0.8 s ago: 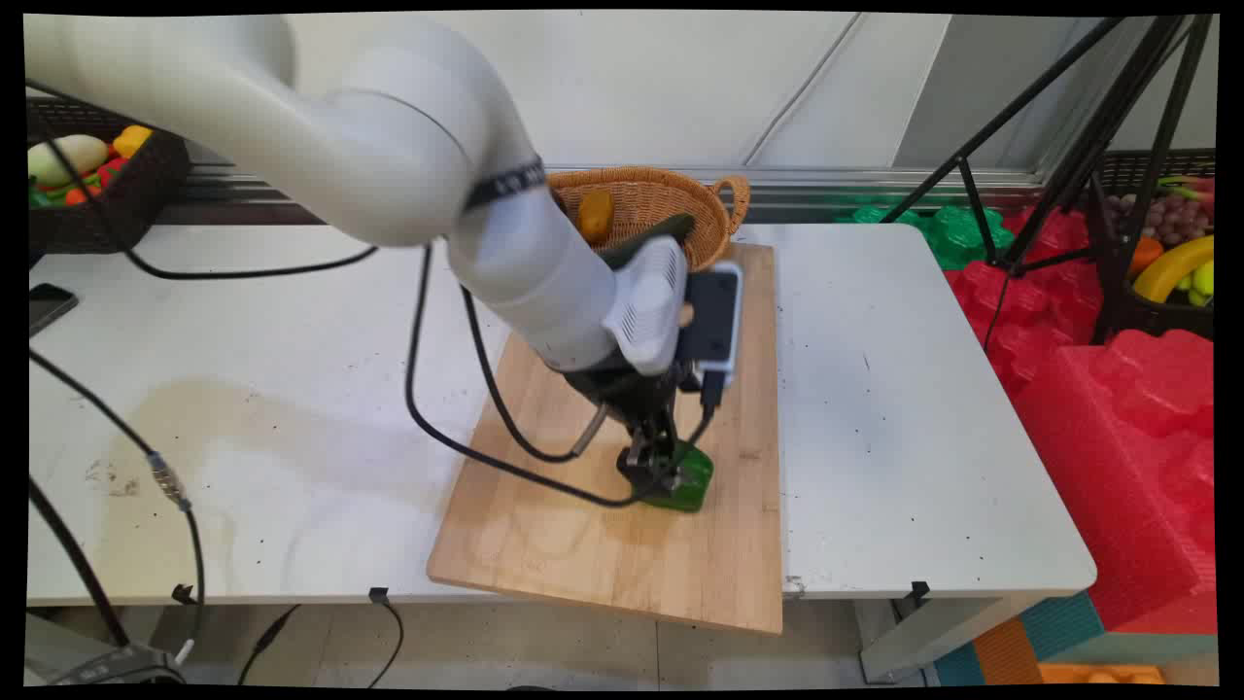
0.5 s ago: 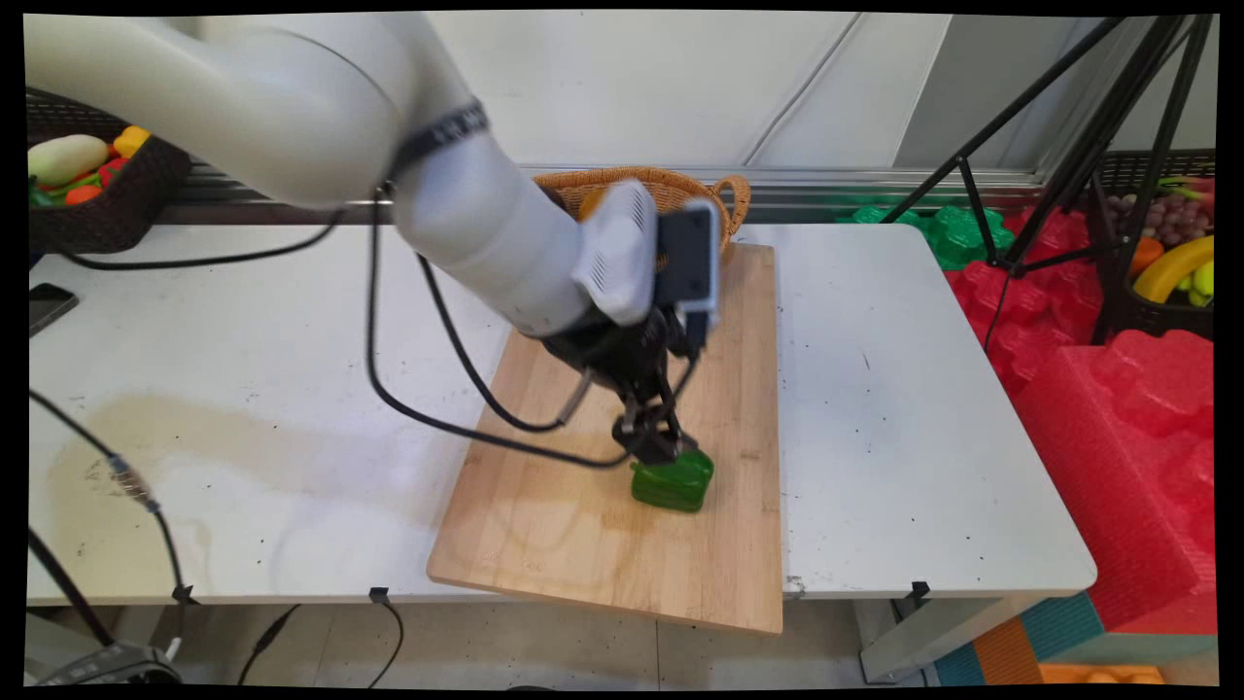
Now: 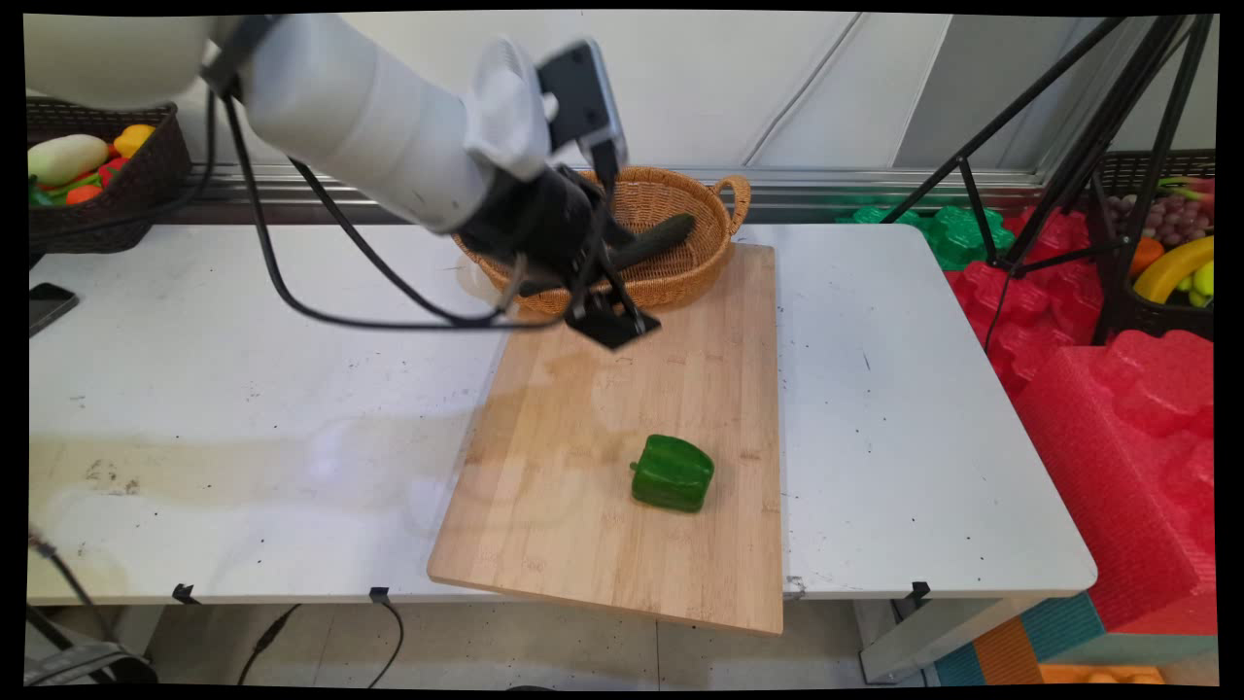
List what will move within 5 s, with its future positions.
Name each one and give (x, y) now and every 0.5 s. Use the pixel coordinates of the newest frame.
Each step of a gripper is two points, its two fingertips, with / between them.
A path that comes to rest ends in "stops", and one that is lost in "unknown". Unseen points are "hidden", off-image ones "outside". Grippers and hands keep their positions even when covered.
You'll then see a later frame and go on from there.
dark green cucumber: (608, 259) (608, 259) (608, 259) (608, 259) (608, 259) (608, 259) (606, 242) (598, 207) (583, 193) (567, 223) (562, 268)
black robot gripper: (622, 346)/(647, 319) (583, 247)/(605, 227) (590, 239)/(600, 216) (608, 253)/(604, 227) (626, 266)/(608, 237) (624, 274)/(609, 245) (620, 254)/(606, 230) (613, 218)/(599, 196) (595, 207)/(585, 184) (572, 242)/(570, 215) (561, 291)/(566, 261)

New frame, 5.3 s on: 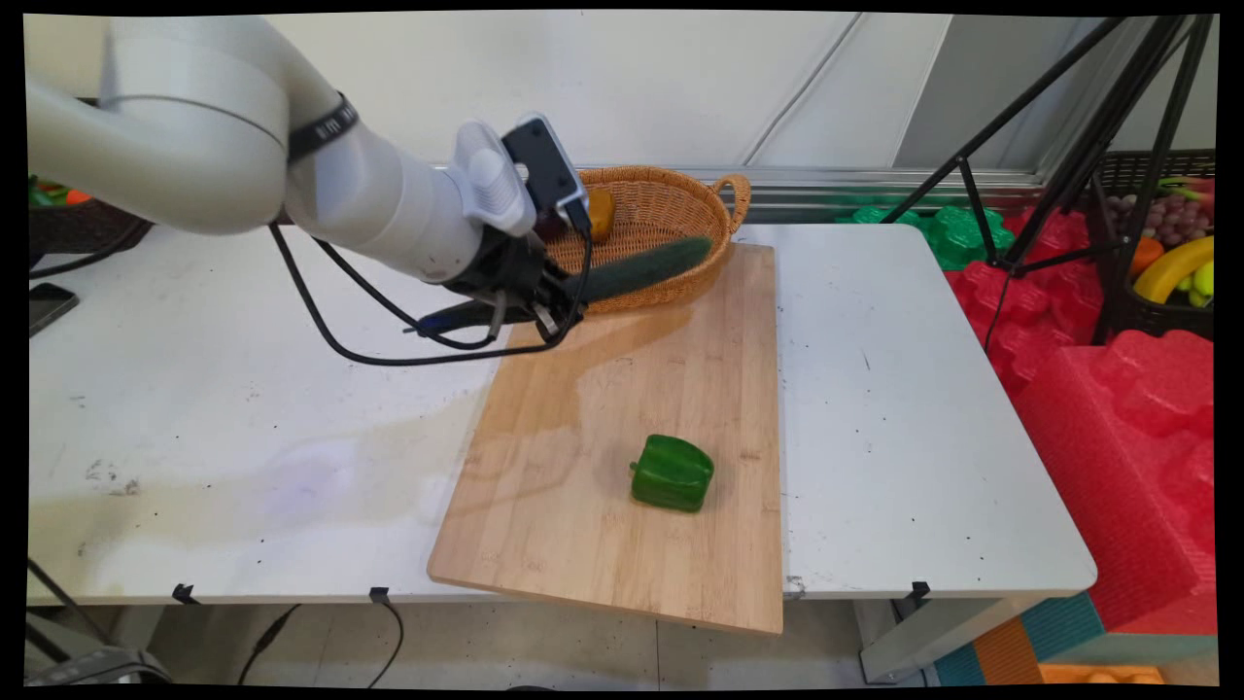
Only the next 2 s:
dark green cucumber: (566, 294) (587, 319) (606, 338) (616, 355) (626, 371)
black robot gripper: (564, 319)/(570, 288) (582, 346)/(586, 315) (599, 366)/(603, 334) (607, 383)/(612, 349) (615, 401)/(622, 364)

